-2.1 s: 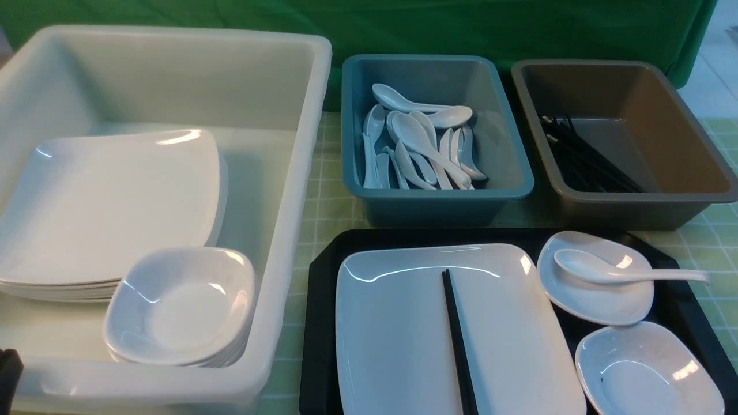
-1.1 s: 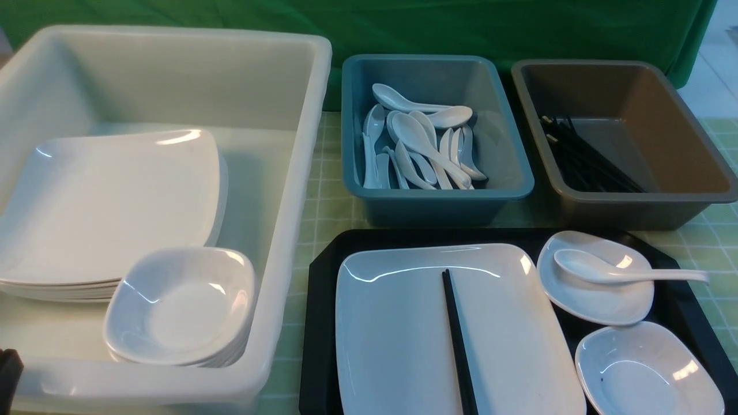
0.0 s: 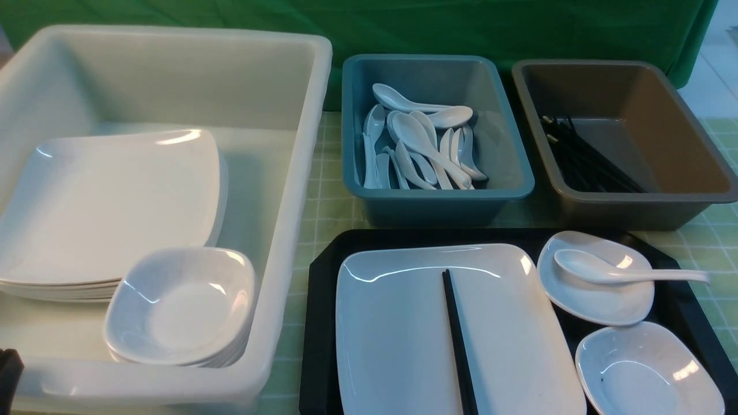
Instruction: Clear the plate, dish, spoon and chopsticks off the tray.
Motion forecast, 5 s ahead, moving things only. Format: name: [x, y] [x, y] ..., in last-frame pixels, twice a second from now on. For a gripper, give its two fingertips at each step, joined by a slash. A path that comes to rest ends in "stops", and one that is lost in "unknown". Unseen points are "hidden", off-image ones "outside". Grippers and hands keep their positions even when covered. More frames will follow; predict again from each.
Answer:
white soup spoon: [618, 270] [618, 270] [618, 270] [618, 270] [616, 272] [612, 279] [616, 271] [643, 244] [602, 147] [489, 129] [398, 159]
robot's right gripper: outside outside [703, 302]/[716, 300] [681, 294]/[694, 269] [683, 293]/[690, 267] [679, 283]/[687, 241] [687, 290]/[690, 269] outside [705, 228]/[712, 218] [506, 162]/[515, 157] [458, 156]/[484, 144]

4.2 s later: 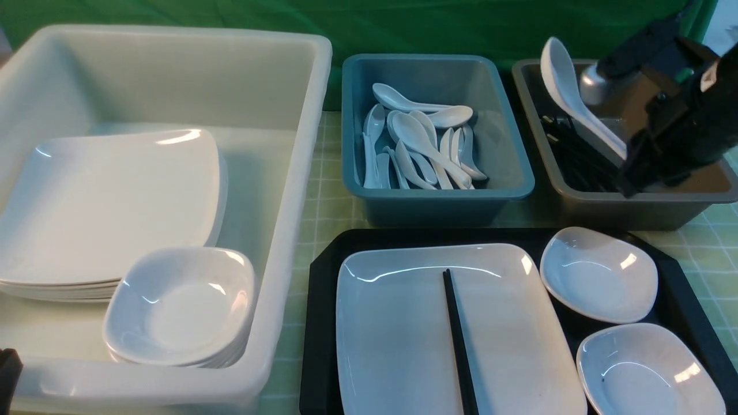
white soup spoon: [579, 101] [429, 148] [397, 161] [394, 167] [393, 168] [393, 168] [393, 168] [393, 168] hidden hidden hidden
robot's left gripper: [9, 354]/[10, 354] [9, 354]/[10, 354] [9, 354]/[10, 354] [9, 354]/[10, 354] [26, 351]/[26, 350] [62, 347]/[62, 347] [96, 293]/[97, 292] [313, 329]/[314, 329] outside [467, 389]/[498, 391] [469, 394]/[493, 395]
robot's right gripper: [622, 180]/[631, 173] [463, 162]/[477, 155] [504, 144]/[507, 142] [700, 37]/[701, 37] outside outside outside outside outside stops

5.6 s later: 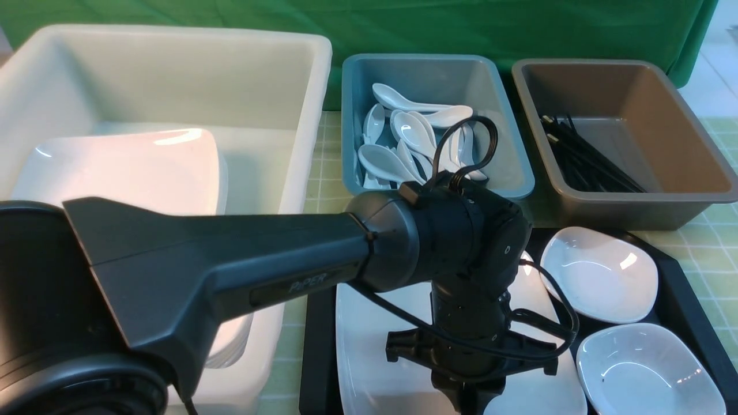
black chopsticks: hidden hidden [575, 248] [575, 196] [574, 132] [575, 93] [583, 136] [592, 149] stops
robot's left gripper: [477, 392]/[485, 393] [486, 391]/[495, 392] [556, 294]/[565, 294] [602, 120]/[610, 117] [602, 77]/[609, 73] [597, 102]/[605, 99] [589, 119]/[617, 111] [579, 107]/[597, 106] outside [298, 117]/[298, 117] [66, 343]/[66, 343]

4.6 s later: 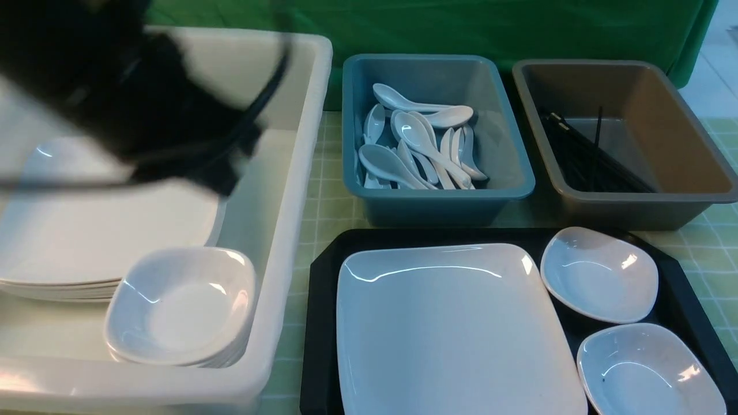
small white dish with speck: [648, 375] [648, 375] [648, 375] [648, 375] [648, 375] [652, 363] [567, 217] [312, 263] [167, 294] [179, 300] [178, 301]
robot's left gripper: [225, 170]/[225, 170] [53, 351]/[53, 351] [59, 362]/[59, 362] [61, 357]/[61, 357] [61, 357]/[61, 357] [74, 356]/[74, 356] [42, 258]/[42, 258] outside outside stops
robot's right gripper: outside outside outside outside outside [658, 413]/[660, 409] [567, 253]/[570, 250] [225, 306]/[226, 302] [181, 351]/[180, 346] [209, 335]/[195, 289] [203, 287]/[193, 232]

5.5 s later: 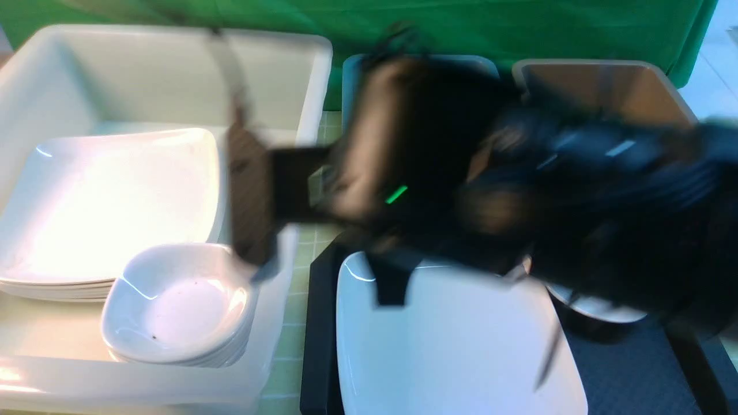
small white dish: [598, 274] [598, 274] [598, 274] [601, 270] [617, 250] [537, 168] [150, 267] [160, 277] [169, 287] [179, 296] [179, 296]
robot's left gripper: outside outside outside [33, 193]/[33, 193] [105, 231]/[106, 231] [93, 192]/[94, 192] outside outside outside outside outside
robot's right gripper: [382, 200]/[383, 188] [627, 262]/[634, 254] [593, 317]/[614, 288] [592, 328]/[606, 294] [612, 297]/[614, 293] [529, 210]/[530, 208] [186, 330]/[186, 327] [178, 343]/[175, 328] [198, 337]/[192, 293] [261, 242]/[261, 214] [652, 262]/[652, 261]

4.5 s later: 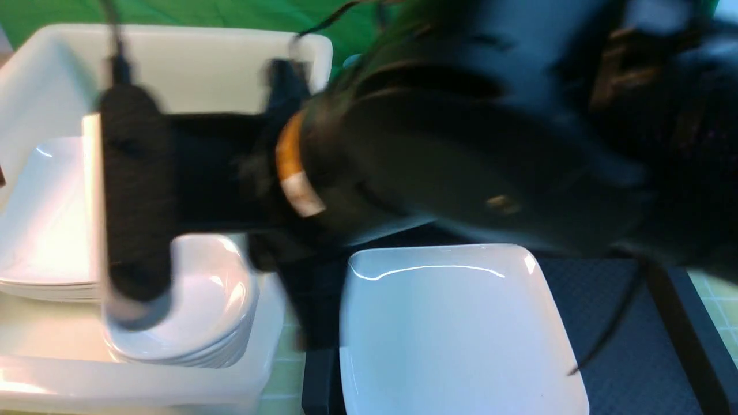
white square plate: [459, 339] [459, 339] [459, 339] [454, 339] [447, 340] [454, 339] [520, 326] [562, 283] [500, 210] [340, 160] [180, 109]
robot's right gripper: [261, 242]/[261, 214] [652, 262]/[652, 261] [593, 398]/[623, 393] [553, 408]/[582, 406] [533, 401]/[547, 399] [599, 374]/[603, 372] [675, 290]/[678, 289] [682, 245]/[685, 244] [703, 55]/[706, 55] outside [270, 10]/[272, 10]

